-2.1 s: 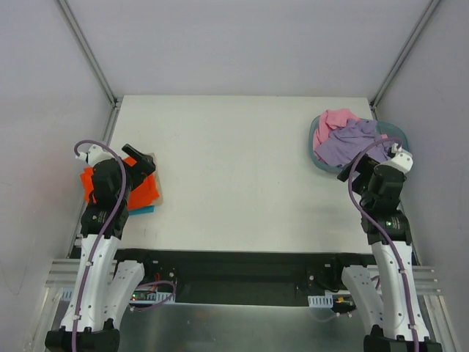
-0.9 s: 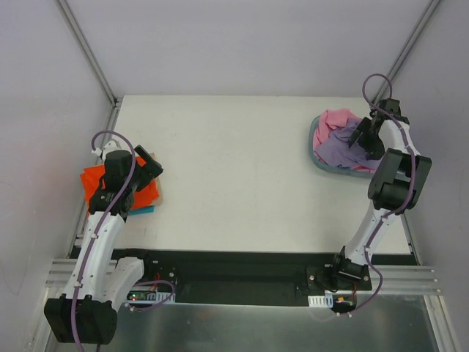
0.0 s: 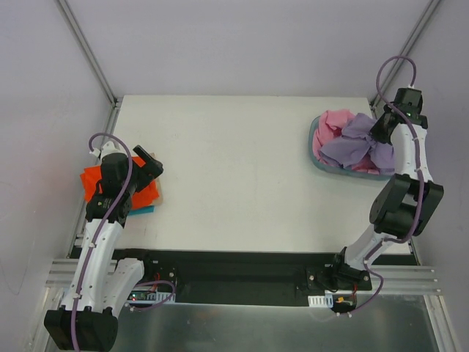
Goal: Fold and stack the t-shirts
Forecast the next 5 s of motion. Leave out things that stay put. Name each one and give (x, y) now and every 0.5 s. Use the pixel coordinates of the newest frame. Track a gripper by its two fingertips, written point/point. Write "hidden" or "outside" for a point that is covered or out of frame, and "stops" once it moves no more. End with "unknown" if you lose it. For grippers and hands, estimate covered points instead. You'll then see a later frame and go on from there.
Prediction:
purple t-shirt: (358, 143) (353, 140) (274, 178) (247, 207) (244, 209) (247, 208) (258, 205) (283, 199) (285, 199) (281, 193) (233, 177)
robot's left gripper: (139, 179)/(160, 163) (143, 179)/(163, 163) (146, 185)/(165, 169) (153, 193)/(171, 177) (168, 209)/(186, 194) (180, 222)/(200, 209) (182, 222)/(202, 210) (192, 199)/(212, 187) (223, 169)/(231, 165) (215, 155)/(215, 155) (132, 141)/(132, 141)
robot's right gripper: (375, 138)/(375, 138) (375, 100)/(375, 100) (289, 114)/(293, 113) (274, 182)/(299, 179) (266, 241)/(289, 236) (283, 237)/(283, 237) (305, 186)/(305, 186) (336, 189)/(336, 189) (335, 191)/(335, 191) (339, 183)/(339, 183) (360, 168)/(360, 168)

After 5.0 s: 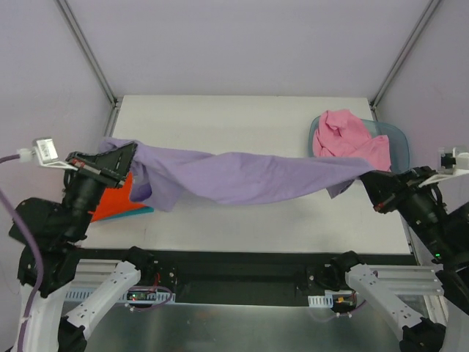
purple t-shirt: (233, 176) (234, 188) (230, 188) (231, 188) (231, 188) (237, 179) (240, 171) stops
robot's left gripper: (135, 140)/(136, 140) (140, 101)/(141, 101) (171, 129)/(197, 125) (172, 182)/(197, 175) (185, 196)/(208, 189) (197, 177)/(219, 170) (207, 165)/(229, 159) (185, 204)/(206, 195) (181, 222)/(191, 214) (188, 211)/(188, 211) (184, 215)/(184, 215)
robot's right gripper: (360, 167)/(360, 167) (344, 134)/(344, 134) (294, 141)/(320, 143) (290, 178)/(314, 179) (286, 192)/(309, 194) (291, 183)/(313, 187) (290, 175)/(313, 179) (282, 182)/(307, 183) (292, 192)/(316, 194) (299, 194)/(324, 196) (311, 204)/(336, 212)

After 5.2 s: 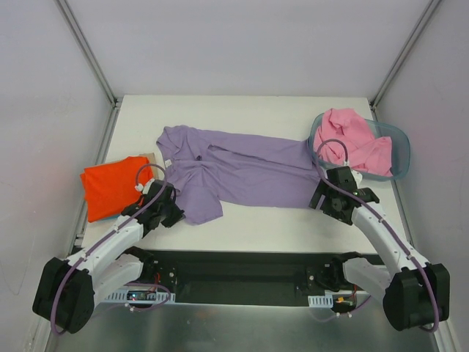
purple t-shirt: (239, 172) (239, 172) (239, 172) (239, 172) (237, 171) (235, 168) (231, 166) (220, 185) (221, 197) (239, 196) (245, 197)
robot's left gripper: (183, 215)/(183, 215) (182, 217)/(183, 216) (181, 216)/(182, 215) (181, 216)/(181, 215) (180, 214)/(180, 214) (171, 185)/(172, 184) (100, 124)/(100, 124) outside (124, 41)/(124, 41) (179, 120)/(180, 120) (180, 132)/(180, 132)
robot's right gripper: (315, 207)/(339, 217) (317, 207)/(332, 216) (319, 208)/(327, 212) (319, 203)/(327, 207) (320, 199)/(320, 199) (314, 174)/(314, 174) (353, 124)/(353, 124) (445, 126)/(445, 126) (347, 95)/(347, 95) (315, 143)/(315, 143) (316, 136)/(316, 136)

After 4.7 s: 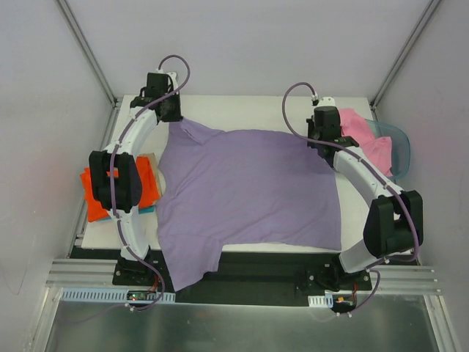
purple t-shirt: (245, 195) (245, 198) (246, 206) (246, 210) (246, 211) (246, 211) (246, 211) (246, 211) (245, 208) stops
translucent blue basket: (360, 147) (360, 147) (360, 147) (360, 147) (360, 147) (360, 147) (360, 147) (359, 139) (356, 135) stops
pink t-shirt: (353, 143) (353, 143) (353, 143) (353, 143) (353, 143) (353, 143) (353, 143) (353, 135) (352, 131) stops
robot's left gripper: (181, 118)/(181, 118) (175, 144)/(175, 144) (175, 169)/(176, 169) (177, 188)/(178, 188) (160, 210)/(184, 197) (171, 191)/(195, 180) (174, 191)/(197, 181) (172, 188)/(194, 178) (171, 181)/(193, 171) stops
robot's right gripper: (315, 137)/(315, 137) (319, 138)/(319, 138) (328, 146)/(328, 146) (331, 149)/(331, 149) (324, 163)/(348, 165) (307, 168)/(333, 170) (305, 175)/(328, 180) (305, 159)/(328, 163) (311, 166)/(334, 171) (323, 176)/(339, 182) (327, 175)/(327, 175)

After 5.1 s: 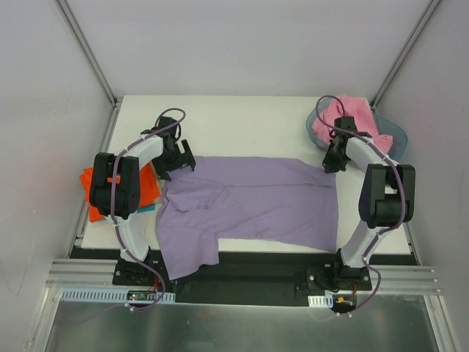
robot's right gripper: (328, 171)/(328, 171) (327, 172)/(330, 173) (324, 185)/(335, 189) (326, 179)/(329, 180) (329, 176)/(332, 177) (328, 173)/(328, 173) (332, 154)/(332, 154) (330, 137)/(330, 137) (333, 159)/(333, 159) (335, 172)/(336, 173) (323, 172)/(347, 179)

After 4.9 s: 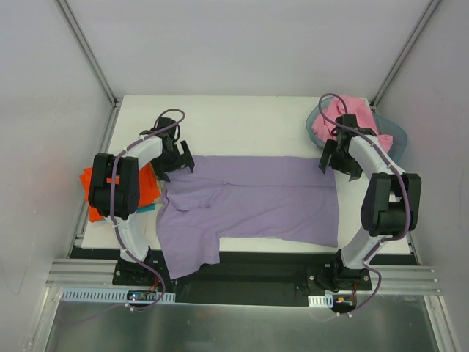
purple t-shirt: (245, 206) (245, 206) (245, 203) (246, 200) (246, 199) (246, 199) (246, 199) (246, 199) (246, 199) (248, 197) (250, 194)
robot's left gripper: (169, 179)/(191, 170) (172, 178)/(194, 169) (175, 175)/(197, 167) (181, 166)/(202, 159) (185, 161)/(208, 155) (171, 224)/(197, 216) (165, 255)/(182, 246) (165, 266)/(177, 262) (172, 263)/(173, 263) (177, 249)/(177, 249) (177, 228)/(177, 228)
robot's right gripper: (326, 172)/(349, 179) (299, 171)/(323, 175) (301, 174)/(323, 179) (311, 171)/(334, 178) (305, 170)/(329, 173) (306, 188)/(330, 192) (305, 189)/(330, 193) (306, 190)/(331, 194) (308, 192)/(333, 196) (317, 214)/(340, 228) (323, 230)/(333, 241)

